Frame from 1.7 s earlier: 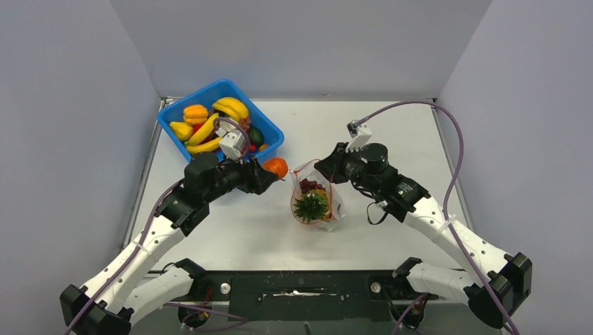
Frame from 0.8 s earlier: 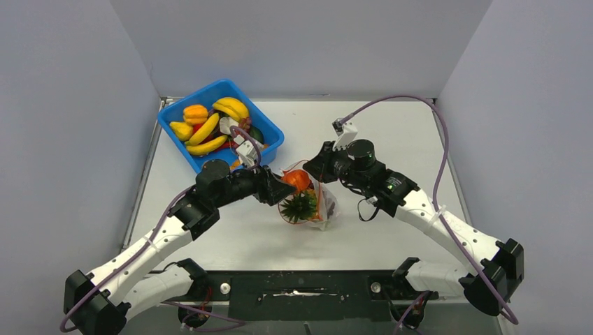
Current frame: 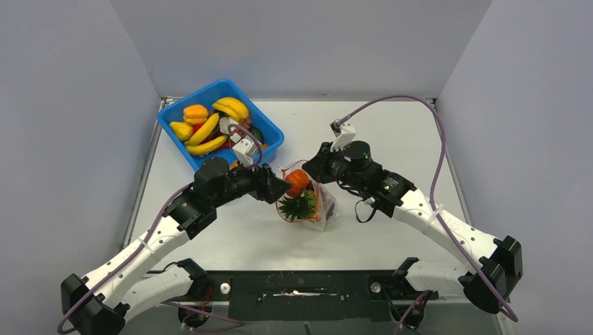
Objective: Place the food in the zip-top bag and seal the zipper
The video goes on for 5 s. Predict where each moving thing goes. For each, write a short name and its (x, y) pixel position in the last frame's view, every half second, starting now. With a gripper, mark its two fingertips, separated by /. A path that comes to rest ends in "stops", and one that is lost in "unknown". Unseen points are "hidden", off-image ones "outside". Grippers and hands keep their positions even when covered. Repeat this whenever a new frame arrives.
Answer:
round orange fruit: (296, 182) (298, 180) (300, 178) (302, 178) (304, 179) (306, 179) stops
robot's left gripper: (277, 175)/(291, 183) (276, 180)/(283, 183) (285, 174)/(285, 174) (284, 171)/(284, 171) (282, 171)/(287, 172) (264, 155)/(280, 159) (208, 128)/(225, 126) (196, 120)/(212, 120) (196, 125)/(211, 130) (196, 128)/(211, 133) (202, 132)/(210, 135)
robot's right gripper: (304, 166)/(304, 166) (304, 165)/(304, 165) (311, 162)/(311, 162) (320, 158)/(320, 158) stops

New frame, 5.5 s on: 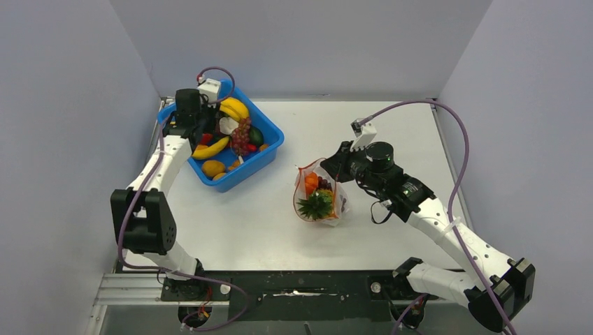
long yellow banana: hidden (223, 117) (248, 135) (270, 150) (291, 156) (311, 165) (316, 176) (314, 178) (320, 178) (322, 179) (322, 182)
small dark red grape bunch: (325, 186) (325, 186) (327, 185) (327, 185) (327, 185) (328, 187) (331, 191) (334, 196) (334, 196) (334, 196) hidden
robot's left gripper: (203, 119)/(212, 121) (222, 131)/(230, 131) (248, 145)/(255, 145) (273, 161)/(277, 160) (306, 174)/(310, 174) (314, 174)/(318, 174) (314, 181)/(322, 181) (311, 179)/(317, 179) (299, 174)/(309, 175) (298, 167)/(305, 168) (315, 178)/(318, 178)

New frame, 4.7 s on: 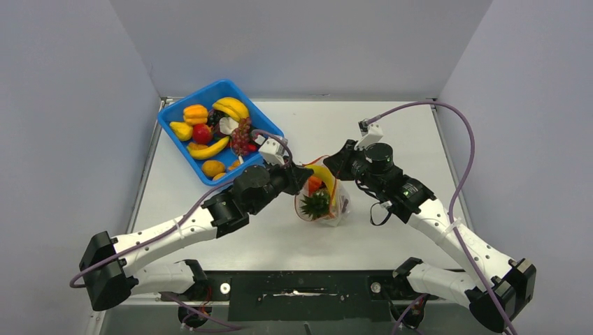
robot's left gripper: (309, 169)/(310, 169) (308, 174)/(311, 174) (294, 169)/(305, 171) (286, 173)/(297, 176) (296, 181)/(296, 181) (292, 172)/(296, 173) (258, 154)/(274, 156) (219, 136)/(234, 140) (205, 139)/(218, 144) (210, 144)/(222, 151) (213, 145)/(224, 153)
robot's right gripper: (325, 160)/(325, 160) (310, 165)/(310, 165) (316, 162)/(316, 162) (318, 162)/(318, 162) (321, 161)/(321, 161) (325, 159)/(325, 159) (324, 161)/(324, 161) (323, 162)/(323, 162) (324, 161)/(324, 161) (324, 159)/(324, 159) (325, 155)/(325, 155)

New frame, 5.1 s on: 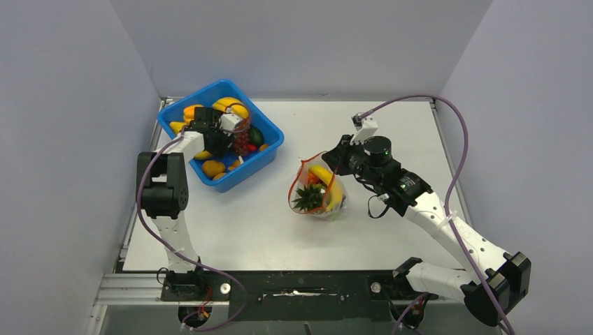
round orange fruit: (312, 179) (308, 179) (308, 180) (307, 182) (306, 182) (305, 183) (305, 184) (303, 184) stops
curved yellow banana: (212, 151) (215, 152) (218, 149) (228, 143) (260, 144) (276, 160) (296, 172) (311, 181) (315, 182) stops
toy pineapple with green leaves: (311, 197) (313, 199) (313, 201) (312, 203) (312, 203) (308, 203) (311, 206) (311, 207) (309, 207) (308, 208) (314, 213)
robot's left gripper: (214, 145)/(223, 153) (220, 148)/(225, 152) (221, 144)/(227, 148) (232, 126)/(238, 128) (262, 140)/(266, 143) (281, 159)/(284, 164) (300, 168)/(301, 173) (315, 178)/(316, 184) (317, 175)/(319, 182) (316, 178)/(319, 184) (317, 183)/(320, 187)

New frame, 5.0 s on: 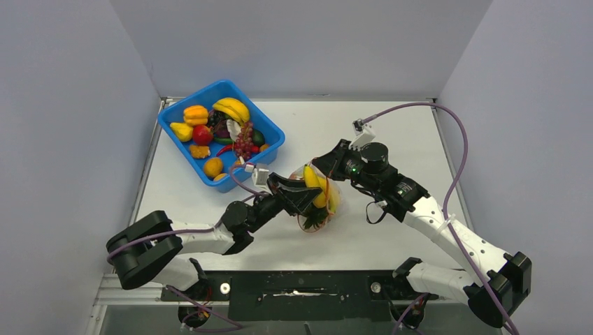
clear zip-top bag with red zipper: (315, 195) (309, 187) (309, 189) (310, 200) (313, 214) (312, 215) (309, 214) (307, 213) (308, 208) (314, 200) (320, 199)
round orange fruit: (300, 182) (294, 174) (292, 176) (292, 190) (292, 208) (289, 212) (283, 210) (282, 209) (284, 207) (292, 206) (300, 209)
long yellow banana: (327, 191) (320, 180) (319, 180) (318, 188) (316, 199) (315, 202) (313, 203) (312, 204) (313, 201) (319, 194) (324, 192)
curved yellow banana: (314, 186) (311, 186) (312, 187) (314, 196) (316, 207) (316, 210) (317, 208) (315, 207) (315, 200) (319, 190) (323, 190)
toy pineapple with green leaves: (314, 213) (306, 203) (307, 205) (313, 215) (319, 227) (318, 229) (316, 225) (314, 222) (315, 215) (321, 206) (329, 207)
robot's left gripper: (317, 183)/(320, 187) (304, 180)/(309, 186) (293, 177)/(301, 186) (283, 192)/(288, 208) (289, 199)/(291, 206) (289, 201)/(289, 201) (282, 194)/(282, 194) (278, 188)/(278, 188) (277, 181)/(277, 181) (277, 183)/(277, 183) (277, 189)/(282, 200)
robot's right gripper: (315, 161)/(315, 161) (315, 156)/(315, 156) (311, 157)/(311, 157) (311, 174)/(311, 174) (308, 182)/(308, 182) (310, 181)/(311, 180) (319, 188)/(330, 181) (330, 215)/(341, 210) (337, 192)/(337, 192) (347, 183)/(347, 183) (342, 179)/(342, 179)

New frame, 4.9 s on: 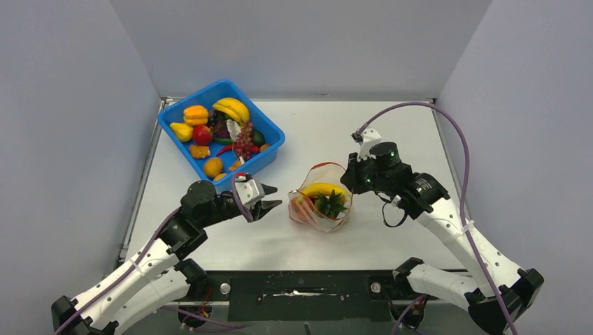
clear zip-top bag with red zipper: (321, 199) (319, 199) (318, 199) (318, 201) (316, 202) (313, 204) (313, 206) (312, 210) (314, 219) stops
round orange fruit: (300, 209) (298, 210) (295, 212) (294, 213) (293, 215) (292, 216) (291, 217) (288, 220) (289, 227) (290, 227) (288, 222)
long yellow banana: (324, 192) (322, 192) (321, 192) (321, 195) (318, 197) (316, 200) (316, 202) (313, 207) (313, 215) stops
curved yellow banana: (323, 190) (321, 190) (320, 190) (321, 192) (317, 194) (312, 199) (310, 202) (305, 205) (307, 210) (308, 211) (306, 207)
toy pineapple with green leaves: (330, 206) (327, 207) (325, 206) (325, 205) (325, 206) (323, 209) (323, 211) (320, 215) (321, 226) stops
robot's left gripper: (278, 190)/(281, 198) (287, 190)/(291, 203) (292, 194)/(292, 194) (290, 196)/(290, 196) (290, 197)/(290, 197) (290, 199)/(290, 199) (291, 199)/(291, 199) (289, 202)/(289, 202) (283, 198)/(283, 198) (285, 188)/(289, 203) (291, 192)/(291, 192)
robot's right gripper: (343, 179)/(343, 179) (340, 179)/(340, 179) (340, 178)/(341, 178) (330, 173)/(340, 166) (304, 194)/(307, 181) (293, 202)/(294, 190) (286, 198)/(286, 197) (296, 200)/(296, 198) (310, 198)/(310, 197) stops

